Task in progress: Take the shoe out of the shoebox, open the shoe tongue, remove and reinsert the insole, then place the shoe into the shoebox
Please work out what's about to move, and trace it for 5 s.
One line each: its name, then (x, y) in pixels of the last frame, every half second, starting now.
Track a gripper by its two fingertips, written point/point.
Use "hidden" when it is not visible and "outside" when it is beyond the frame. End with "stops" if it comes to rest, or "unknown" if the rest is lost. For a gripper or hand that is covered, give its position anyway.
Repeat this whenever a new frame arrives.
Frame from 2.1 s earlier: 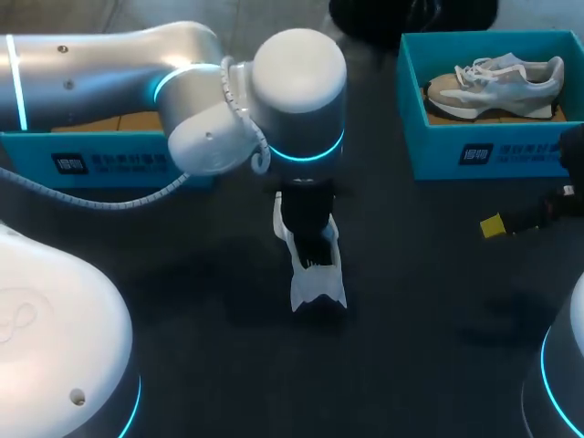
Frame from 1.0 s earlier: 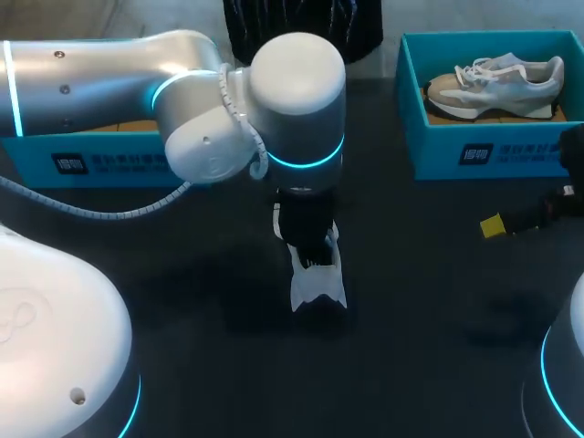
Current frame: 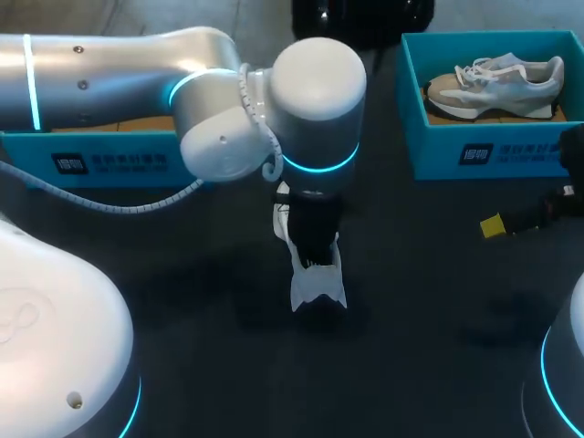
white sneaker with black logo: (310, 246) (310, 246) (310, 246) (310, 246) (310, 246) (310, 246) (310, 246) (310, 246) (310, 246) (310, 245) (303, 232)
robot's left gripper: (324, 230)/(306, 229) (325, 227)/(303, 226) (327, 208)/(296, 220) (328, 199)/(293, 229) (326, 196)/(293, 229) (313, 195)/(303, 238) (309, 231)/(311, 278) (314, 255)/(320, 303) (315, 272)/(322, 318) (321, 288)/(324, 313) (321, 301)/(322, 309)

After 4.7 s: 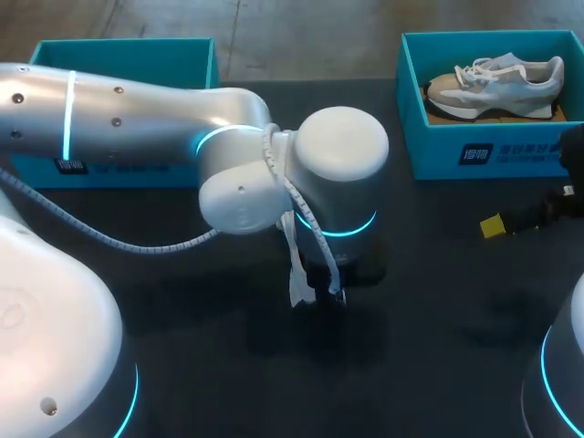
white sneaker with black logo: (310, 244) (298, 225) (292, 200) (289, 171) (284, 146) (270, 137) (256, 128) (238, 116) (198, 91) (162, 69) (118, 60)
robot's left gripper: (321, 299)/(323, 310) (314, 293)/(315, 301) (310, 254)/(312, 261) (304, 221)/(305, 229) (302, 221)/(303, 229) (302, 221)/(303, 229) (289, 212)/(289, 219) (236, 176)/(235, 182) (189, 147)/(188, 153) (137, 122)/(134, 127) (92, 99)/(88, 104)

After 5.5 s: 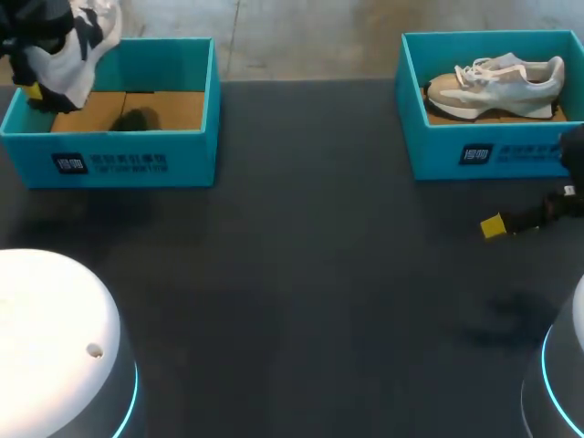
white sneaker with black logo: (75, 51) (50, 48) (49, 45) (50, 44) (59, 49) (69, 59) (73, 72) (64, 76) (68, 75) (82, 74) (93, 75)
robot's left gripper: (40, 92)/(35, 97) (10, 89)/(5, 94) (14, 84)/(9, 88) (14, 82)/(9, 86) outside outside outside outside outside (8, 72)/outside (19, 77)/(11, 76)

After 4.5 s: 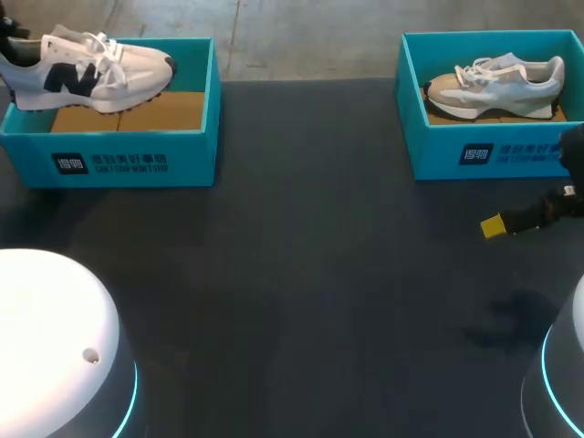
white sneaker with black logo: (82, 74) (93, 75) (106, 88) (109, 95) (112, 103) (115, 112) (117, 121) (120, 129) (122, 132) stops
robot's left gripper: (8, 72)/outside (19, 77)/(11, 76) (34, 87)/(26, 86) (40, 97)/(32, 96) (42, 106)/(35, 106) (45, 116)/(38, 115) (49, 125)/(42, 124) (53, 134)/(46, 133) (55, 139)/(48, 138) (61, 142)/(43, 140) (72, 130)/(30, 126)

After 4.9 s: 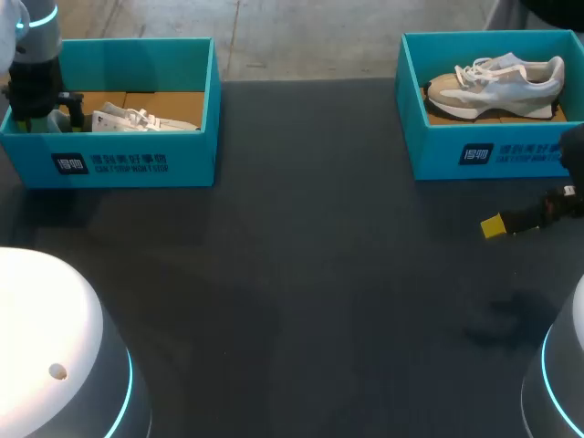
robot's left gripper: (73, 134)/(31, 129) (68, 108)/(24, 106) (47, 87)/(2, 87) (38, 81)/outside stops
robot's right gripper: (485, 231)/(510, 228) (485, 231)/(510, 228) (485, 231)/(510, 228) (485, 231)/(510, 228) (539, 181)/(567, 184) (564, 125)/outside (561, 91)/outside (559, 89)/outside (559, 66)/outside (543, 48)/outside (541, 41)/outside

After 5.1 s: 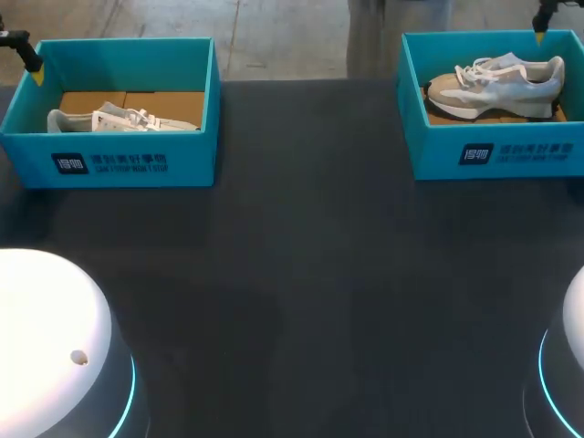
white sneaker with beige toe: (497, 89) (497, 89) (497, 89) (497, 89) (497, 89) (497, 89) (498, 89) (498, 88) (502, 81) (511, 64) (524, 38)
robot's right gripper: (541, 40)/outside (545, 47)/outside (540, 59)/(580, 57) (548, 68)/(571, 66) (548, 74)/(569, 73) (548, 81)/(568, 81) (544, 86)/(567, 85) (553, 92)/(563, 92) (556, 97)/(562, 97) (570, 75)/(576, 75) outside

